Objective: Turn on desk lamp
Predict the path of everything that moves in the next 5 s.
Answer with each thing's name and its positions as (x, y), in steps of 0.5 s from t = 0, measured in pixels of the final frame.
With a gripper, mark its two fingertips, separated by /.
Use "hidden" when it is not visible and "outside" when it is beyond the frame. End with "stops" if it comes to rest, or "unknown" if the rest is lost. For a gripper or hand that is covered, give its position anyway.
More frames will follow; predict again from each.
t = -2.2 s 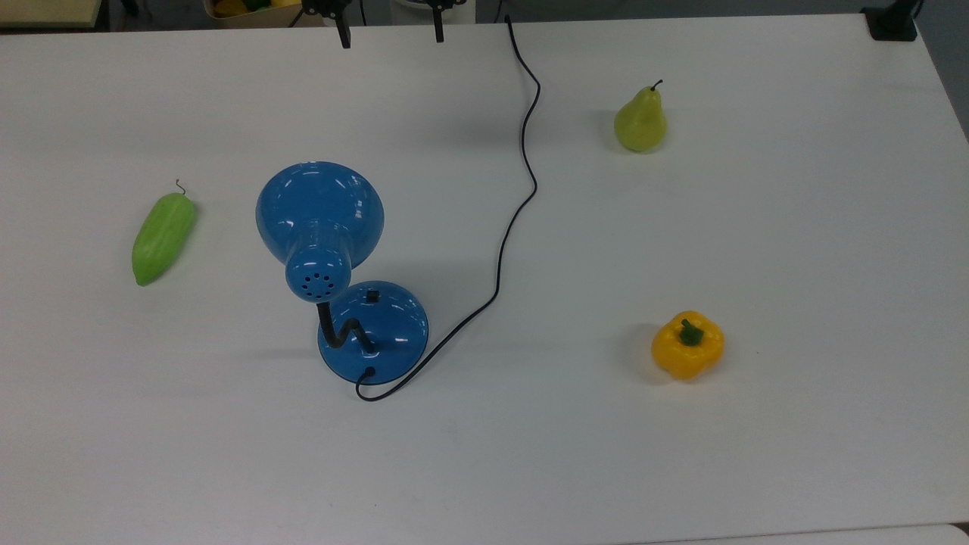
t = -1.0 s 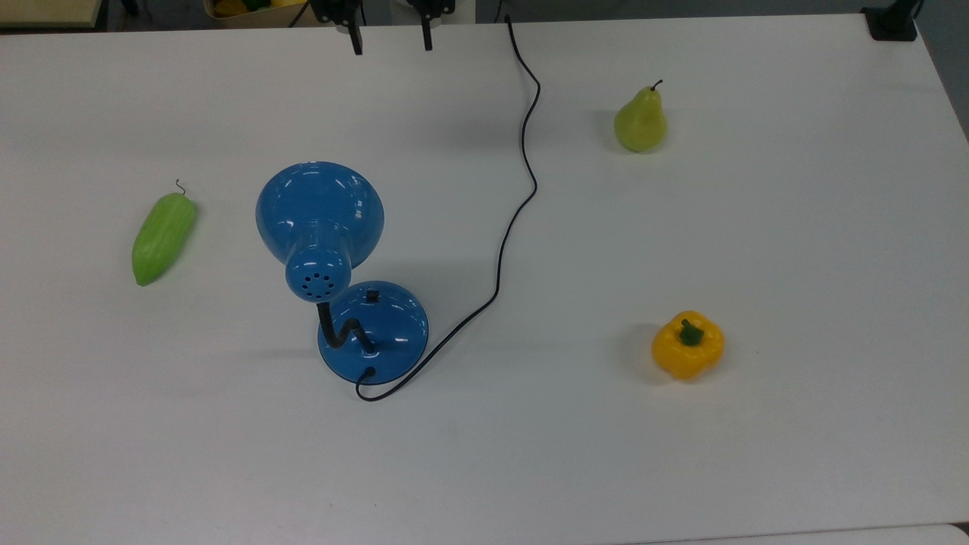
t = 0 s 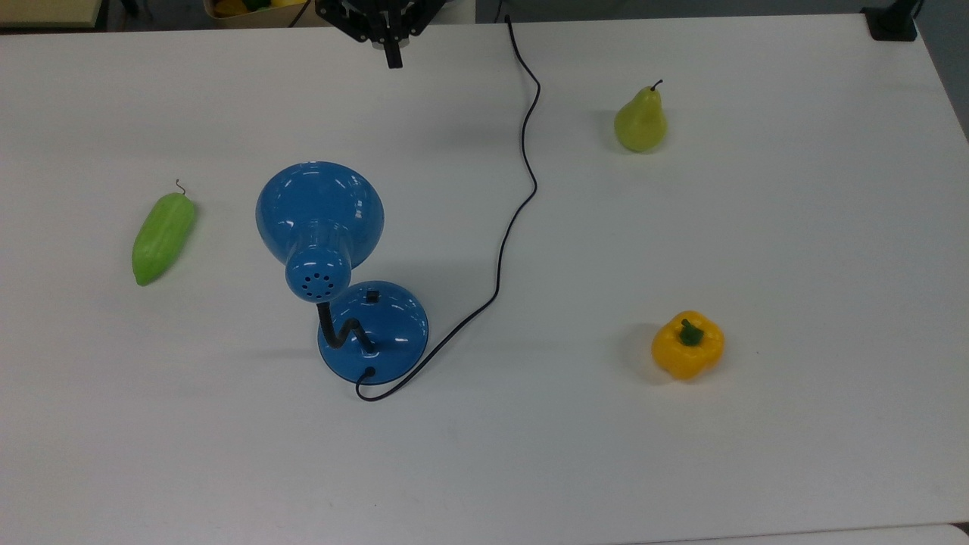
black two-finger gripper: (392, 67)/(400, 67) (392, 106)/(400, 106) (384, 174)/(391, 174) (376, 231)/(383, 231) (370, 266)/(378, 266) (363, 279)/(371, 279) (362, 286)/(369, 286) (362, 294)/(369, 294) stops

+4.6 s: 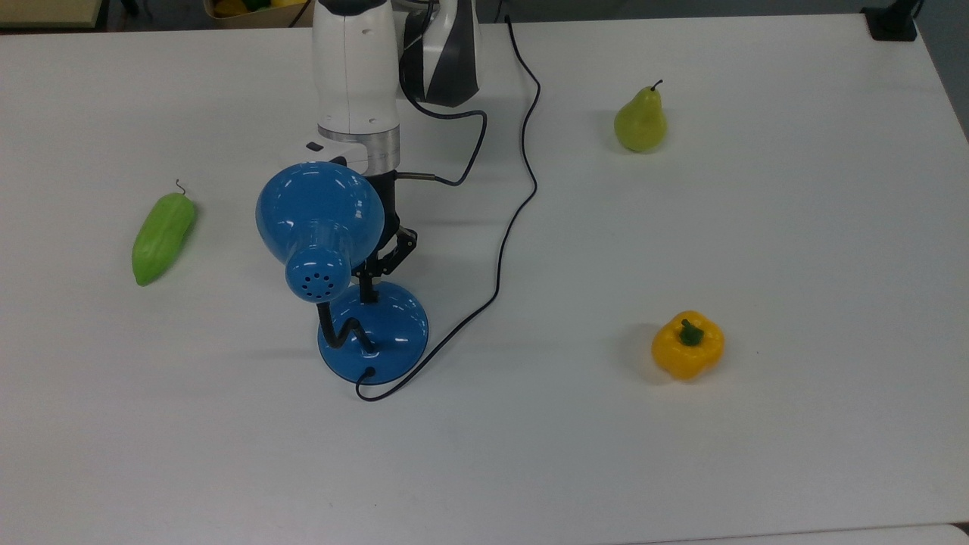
black two-finger gripper: (363, 298)/(371, 298) (364, 299)/(372, 299) (365, 300)/(372, 300) (365, 300)/(372, 300) (365, 301)/(372, 301) (366, 302)/(373, 302) (366, 303)/(374, 303) (366, 304)/(374, 304) (366, 299)/(373, 299) (376, 265)/(385, 265) (377, 168)/(421, 167)

